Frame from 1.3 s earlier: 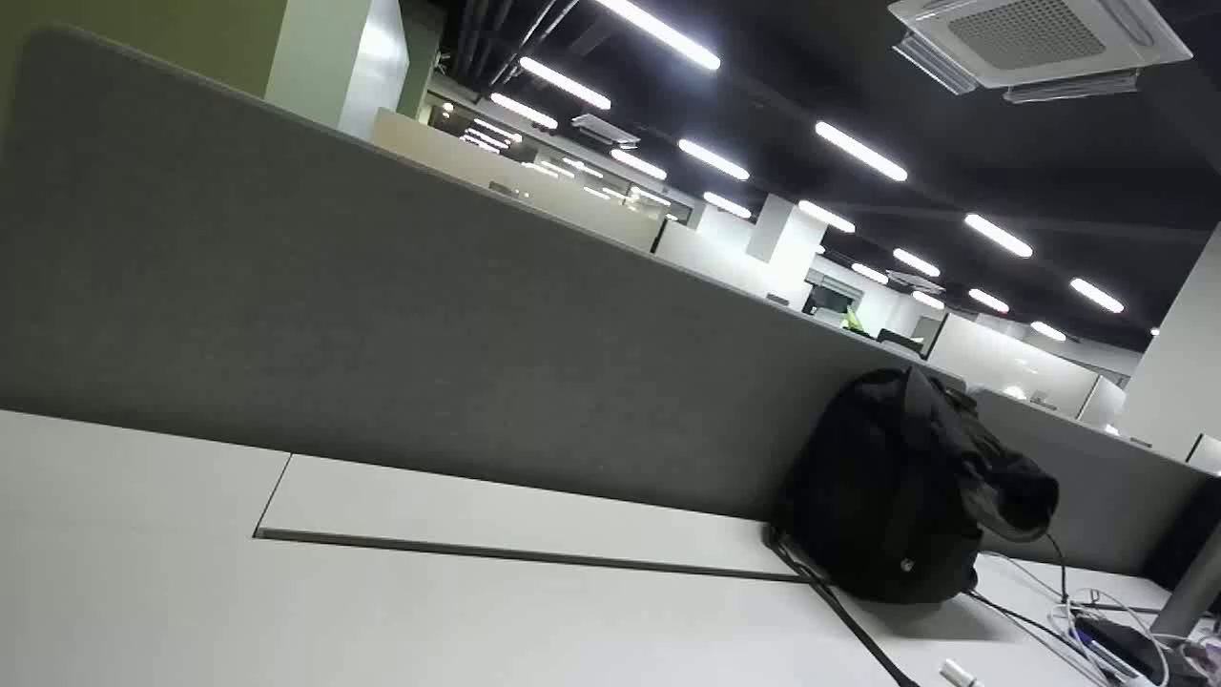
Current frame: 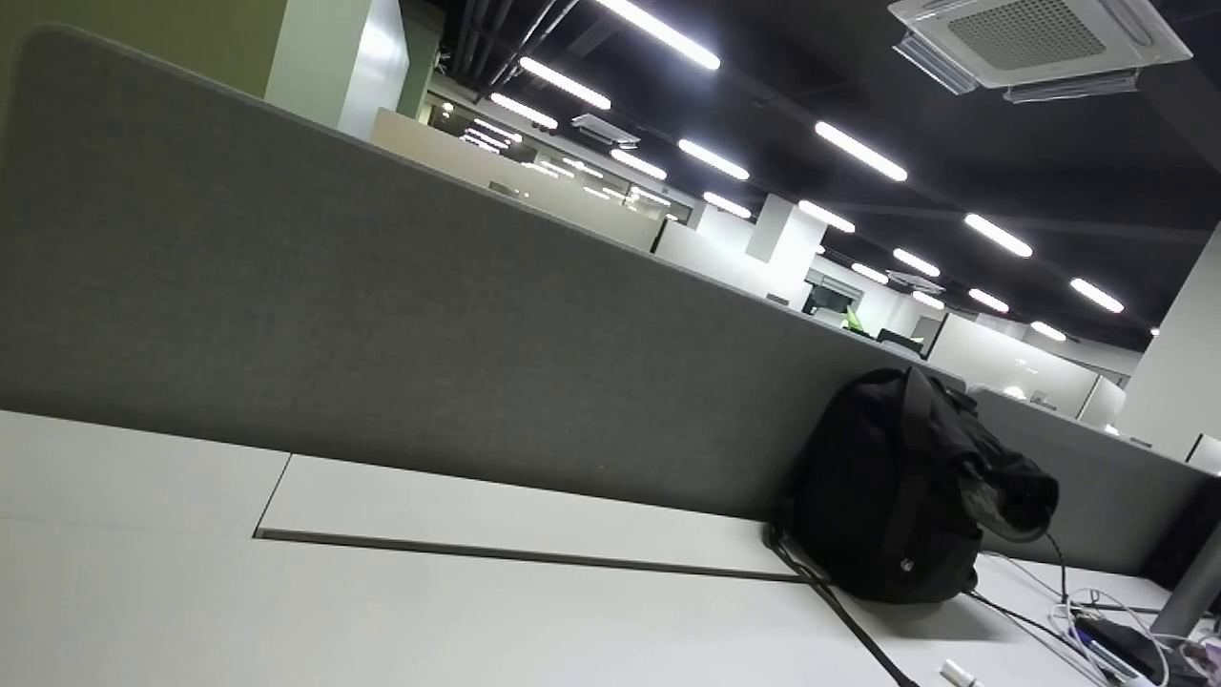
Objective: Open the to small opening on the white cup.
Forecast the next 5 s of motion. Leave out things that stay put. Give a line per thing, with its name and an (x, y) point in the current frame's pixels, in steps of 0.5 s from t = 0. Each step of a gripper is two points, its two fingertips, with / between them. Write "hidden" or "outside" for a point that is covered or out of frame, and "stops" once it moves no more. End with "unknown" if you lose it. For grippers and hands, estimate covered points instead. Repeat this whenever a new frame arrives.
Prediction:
black robot gripper: outside outside outside (1137, 676)/(1124, 631) (1106, 656)/(1094, 629) (1081, 641)/(1070, 629) (1079, 649)/(1070, 637) (1076, 657)/(1070, 645) (1056, 681)/(1049, 678) outside outside

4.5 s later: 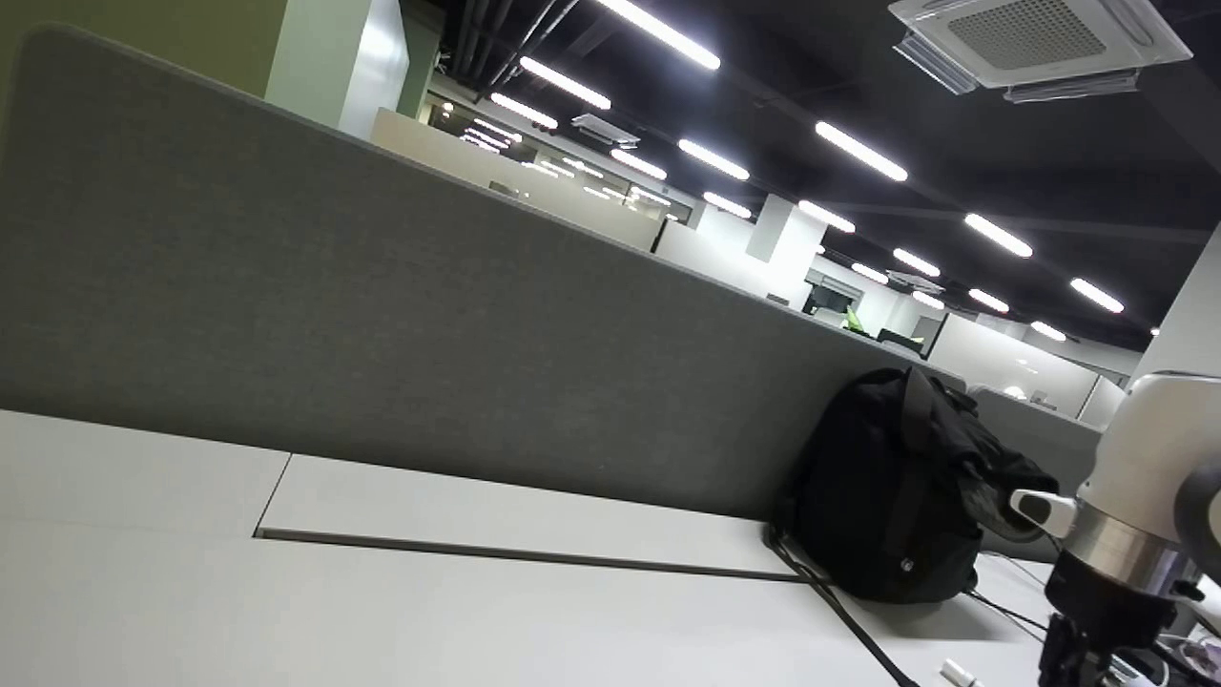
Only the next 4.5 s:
black robot gripper: outside outside outside outside outside outside (994, 682)/(990, 678) (1025, 659)/(1021, 653) (1056, 636)/(1052, 628) (1072, 624)/(1068, 614)

